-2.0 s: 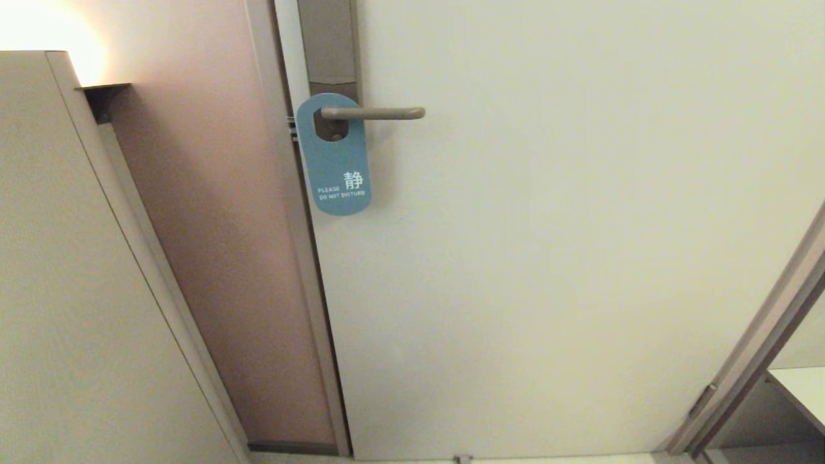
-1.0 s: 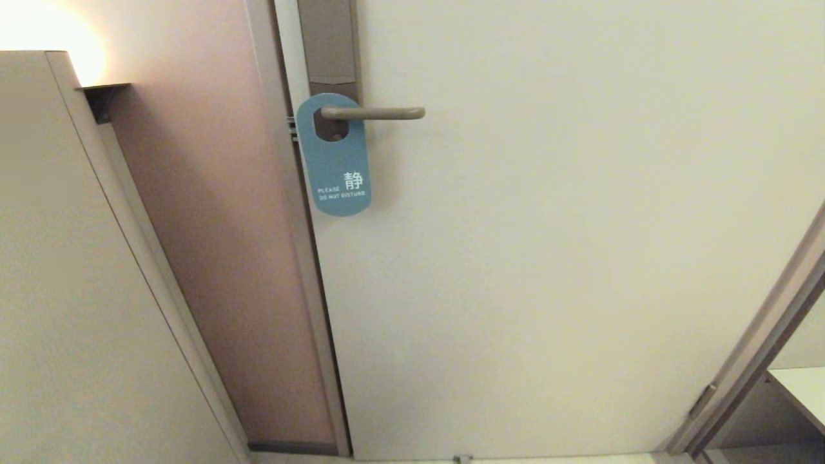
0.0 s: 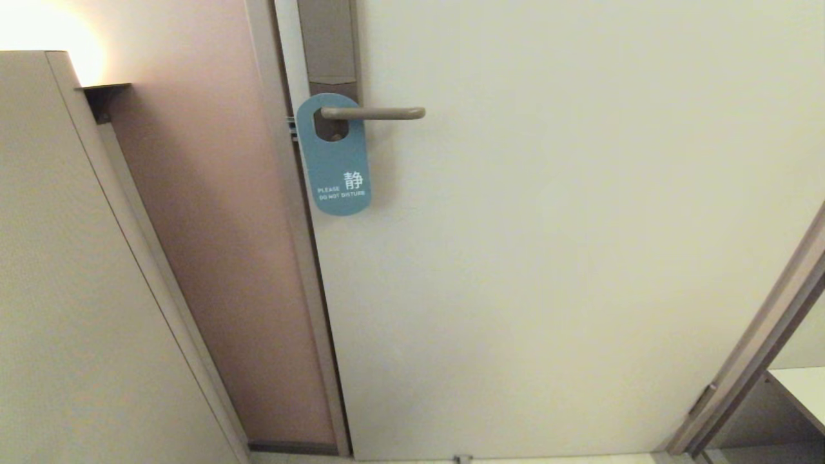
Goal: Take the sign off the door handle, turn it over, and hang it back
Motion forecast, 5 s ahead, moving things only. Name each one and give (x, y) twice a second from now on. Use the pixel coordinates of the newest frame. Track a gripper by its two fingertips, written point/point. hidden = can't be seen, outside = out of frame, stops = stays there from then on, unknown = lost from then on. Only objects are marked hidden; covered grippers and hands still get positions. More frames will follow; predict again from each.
robot's left gripper: outside outside outside/(2, 384) (90, 204)/(91, 204) (167, 200)/(168, 200) (223, 202)/(223, 202) (265, 196)/(265, 196) (277, 204)/(286, 204) (279, 200)/(301, 202) (290, 194)/(312, 197) (304, 192)/(321, 197)

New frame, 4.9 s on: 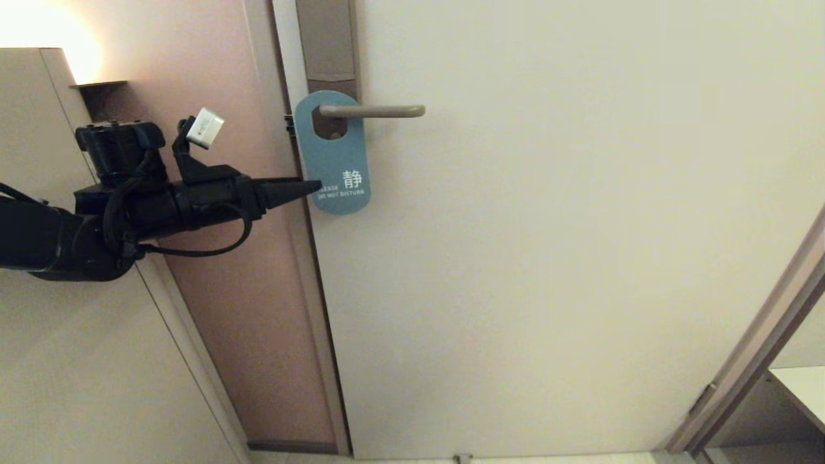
robot's left gripper: (300, 189)/(319, 193) (309, 186)/(326, 193) (328, 181)/(343, 185) (334, 186)/(349, 190) (340, 188)/(355, 192) (342, 180)/(358, 185) (342, 176)/(357, 183) (349, 179)/(350, 180) (349, 175)/(350, 175) stops

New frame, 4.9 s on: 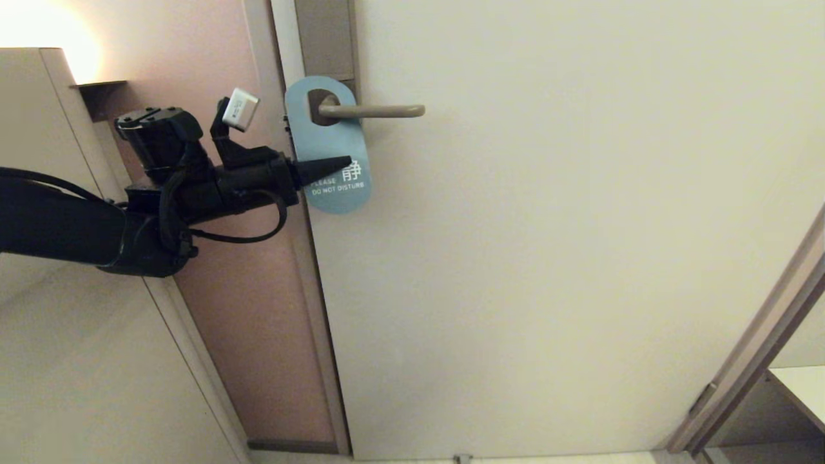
blue do-not-disturb sign: (329, 144) (324, 153) (322, 152) (322, 146) (322, 140) (320, 138) (313, 137) (310, 140) (314, 148) (320, 156) (329, 145)
robot's left gripper: (350, 169)/(350, 170) (344, 179)/(345, 179) (341, 171)/(341, 171) (340, 163)/(341, 164) (339, 159)/(340, 159) (337, 161)/(338, 161) (323, 158)/(324, 158) (316, 158)/(316, 159) (315, 177)/(316, 177) (324, 179)/(326, 180) (335, 162)/(336, 163)

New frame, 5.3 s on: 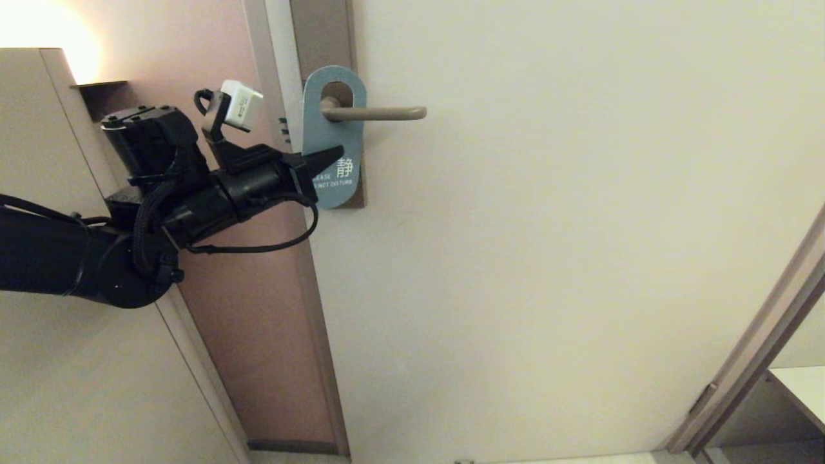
blue do-not-disturb sign: (334, 137) (341, 138) (358, 143) (372, 147) (377, 153) (385, 148) (395, 149) (402, 147) (412, 150) (422, 155) (450, 161)
robot's left gripper: (340, 159)/(341, 160) (348, 161)/(349, 161) (363, 165)/(365, 166) (379, 169)/(380, 170) (380, 176)/(382, 177) (385, 168)/(387, 169) (394, 174)/(396, 174) (401, 168)/(403, 168) (413, 176)/(415, 176) (423, 180)/(424, 180) (451, 187)/(453, 188)

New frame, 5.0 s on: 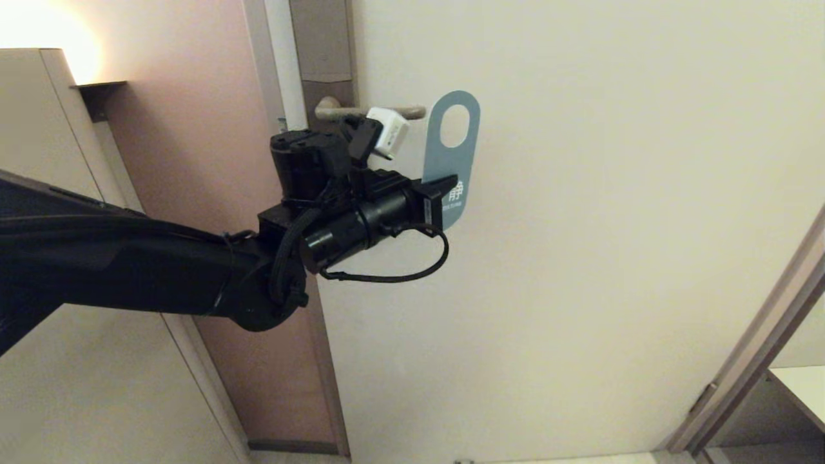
blue do-not-disturb sign: (450, 161) (489, 169) (483, 174) (463, 191) (453, 211) (458, 208) (471, 184) (489, 193) (498, 203) (499, 207) (501, 210)
robot's left gripper: (451, 187)/(453, 188) (489, 203)/(491, 204) (482, 208)/(484, 209) (451, 225)/(453, 226) (454, 255)/(456, 257) (465, 257)/(467, 258) (481, 219)/(482, 220) (495, 234)/(497, 235) (506, 239)/(507, 239) stops

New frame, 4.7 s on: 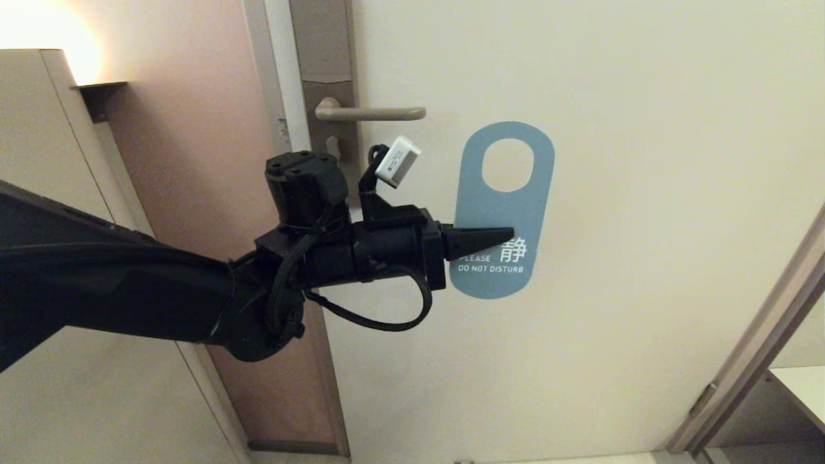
blue do-not-disturb sign: (500, 209) (502, 210) (506, 208) (513, 194) (530, 191) (550, 196) (560, 200) (585, 197) (622, 190) (645, 190) (654, 195)
robot's left gripper: (505, 242)/(507, 243) (506, 243)/(507, 244) (510, 245)/(511, 245) (517, 229)/(518, 229) (530, 231)/(530, 232) (554, 237)/(555, 238) (560, 240)/(561, 241) (572, 247)/(573, 248) (610, 239)/(612, 240) (641, 242)/(643, 243) (650, 242)/(652, 243)
robot's right gripper: outside outside outside outside (744, 315)/(745, 314) (686, 269)/(687, 268) (666, 288)/(674, 268) (653, 312)/(664, 267) (637, 303)/(648, 245) stops

